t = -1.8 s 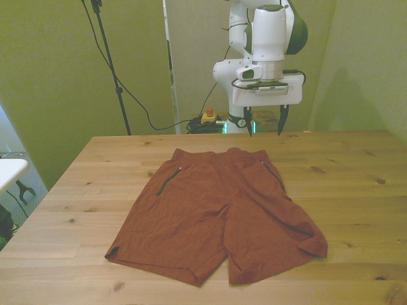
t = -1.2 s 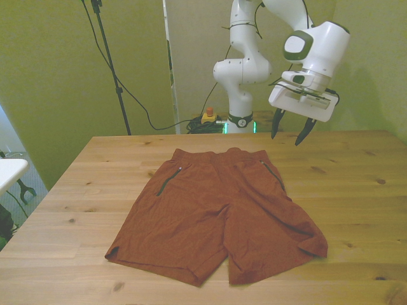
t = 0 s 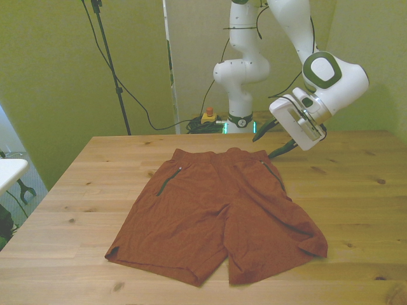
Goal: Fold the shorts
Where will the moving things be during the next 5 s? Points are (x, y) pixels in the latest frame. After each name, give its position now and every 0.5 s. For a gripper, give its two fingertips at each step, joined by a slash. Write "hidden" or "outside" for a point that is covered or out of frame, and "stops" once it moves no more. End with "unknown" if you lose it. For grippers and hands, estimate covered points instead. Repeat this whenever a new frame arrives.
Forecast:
rust-orange shorts: (218, 217) (218, 217) (218, 217) (218, 217) (218, 217) (221, 217) (230, 212) (230, 211) (225, 208) (217, 209) (212, 208)
gripper: (255, 140)/(269, 155) (249, 142)/(263, 157) (251, 145)/(263, 158) (255, 149)/(260, 155) (258, 153)/(258, 153) (274, 151)/(274, 151) (271, 138)/(271, 138) (267, 127)/(267, 127) (239, 121)/(239, 121) (208, 138)/(208, 138) (197, 147)/(197, 147)

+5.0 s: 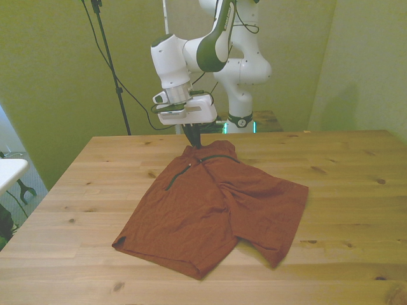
gripper: (197, 147)/(197, 147) (193, 147)/(199, 147) (198, 129)/(214, 130) (225, 114)/(248, 123) (263, 132)/(282, 146) (278, 156)/(294, 171) (262, 164)/(279, 180) (260, 168)/(278, 184) (261, 177)/(275, 190) (263, 185)/(269, 190) (267, 188)/(267, 188)

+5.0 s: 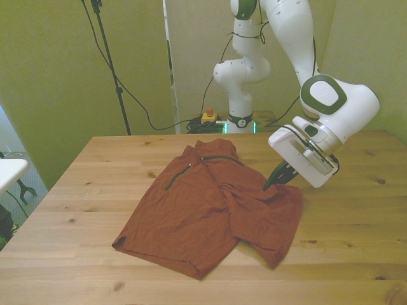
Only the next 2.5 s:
rust-orange shorts: (211, 208) (198, 209) (185, 209) (176, 208) (167, 206) (162, 205)
gripper: (267, 188)/(267, 188) (226, 162)/(226, 162) (171, 162)/(171, 162) (144, 158)/(144, 158) (133, 159)/(136, 161) (127, 153)/(138, 160)

